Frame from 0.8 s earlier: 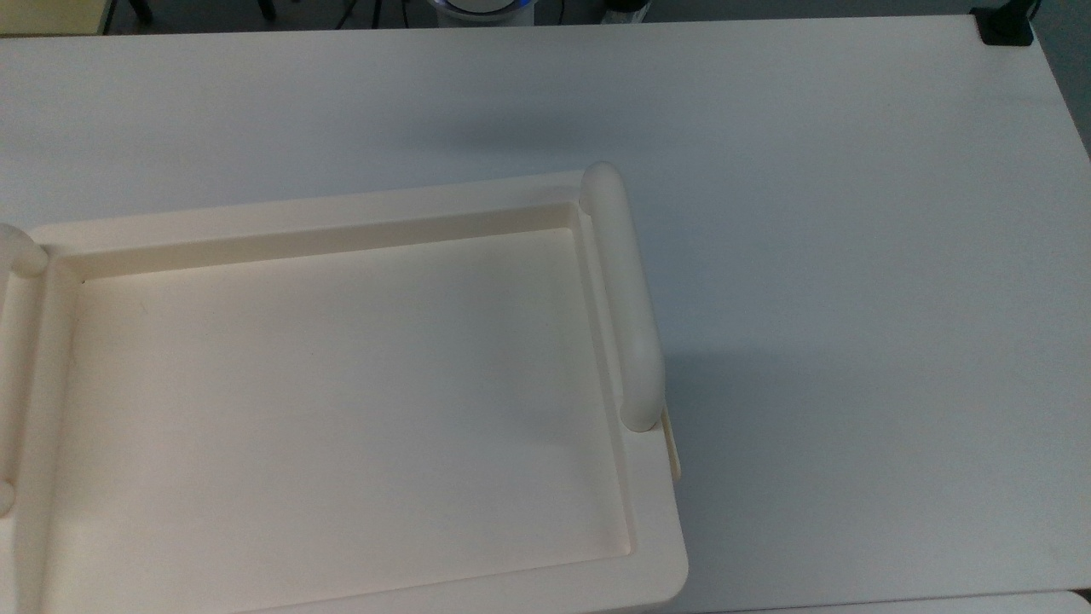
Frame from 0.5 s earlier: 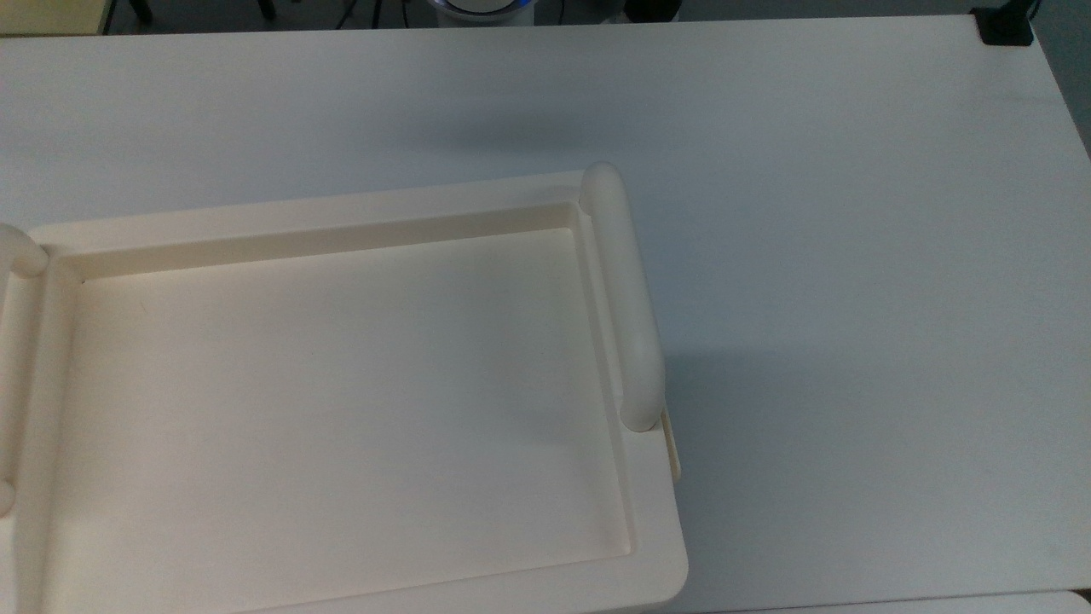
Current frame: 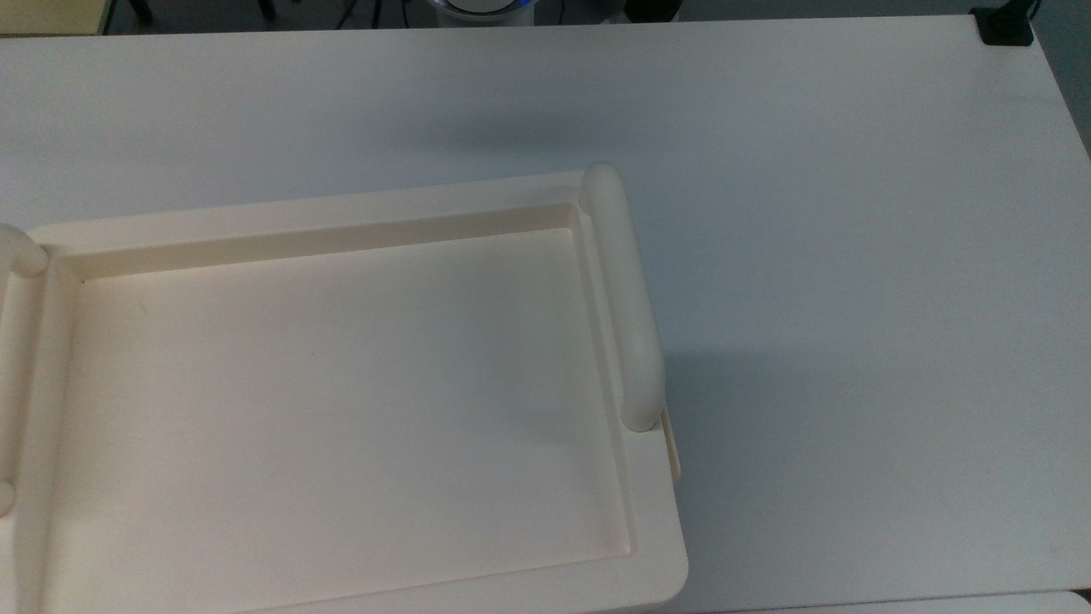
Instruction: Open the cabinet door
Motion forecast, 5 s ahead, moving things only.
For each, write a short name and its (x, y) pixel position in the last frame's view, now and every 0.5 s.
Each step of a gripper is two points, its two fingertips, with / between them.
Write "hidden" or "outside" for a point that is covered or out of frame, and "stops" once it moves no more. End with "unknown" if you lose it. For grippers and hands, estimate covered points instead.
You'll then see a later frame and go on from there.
black Robotiq gripper: outside outside (298, 17)/(409, 3) (309, 51)/(417, 35) (402, 131)/(457, 119) (431, 183)/(489, 174) (473, 224)/(532, 214) (480, 241)/(543, 230) (504, 247)/(531, 243) (494, 206)/(520, 202) (480, 161)/(506, 156)

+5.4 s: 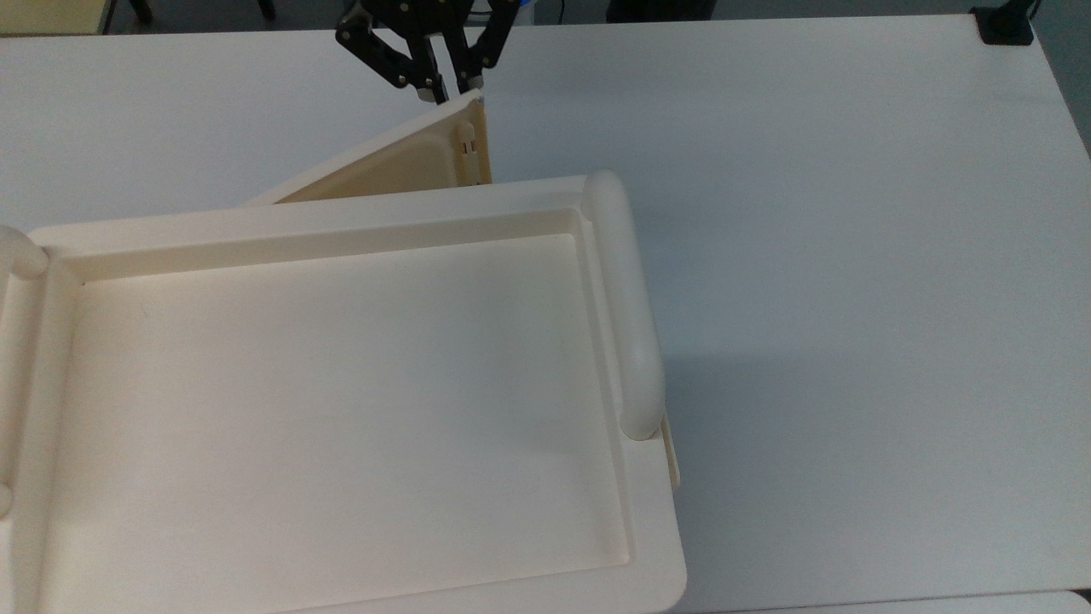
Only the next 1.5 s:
cream cabinet door: (346, 203) (294, 167) (250, 148) (222, 142)

